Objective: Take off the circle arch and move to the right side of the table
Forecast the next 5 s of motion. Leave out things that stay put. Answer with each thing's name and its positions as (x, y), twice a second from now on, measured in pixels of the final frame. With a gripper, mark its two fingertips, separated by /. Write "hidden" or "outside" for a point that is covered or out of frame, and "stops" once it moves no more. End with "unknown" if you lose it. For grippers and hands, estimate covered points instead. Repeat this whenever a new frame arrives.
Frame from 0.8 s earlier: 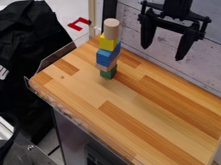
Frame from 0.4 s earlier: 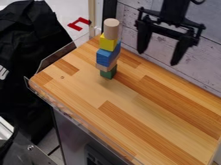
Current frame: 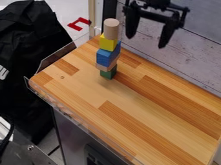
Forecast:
wooden cylinder block: (111, 29) (111, 29) (111, 29) (111, 29) (111, 29) (110, 26) (120, 22) (149, 45) (166, 84) (175, 109) (181, 118)
black robot gripper: (129, 38)/(161, 48) (116, 23)/(146, 32) (99, 16)/(129, 22) (97, 23)/(126, 29) (94, 28)/(122, 33) (96, 27)/(119, 31) (109, 23)/(128, 27) (137, 46)/(156, 52) (154, 84)/(173, 92) (164, 108)/(182, 118) (170, 116)/(188, 128)

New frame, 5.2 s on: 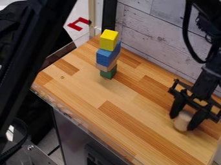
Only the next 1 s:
black robot gripper: (172, 118)/(190, 130) (164, 116)/(190, 131) (173, 88)/(204, 102)

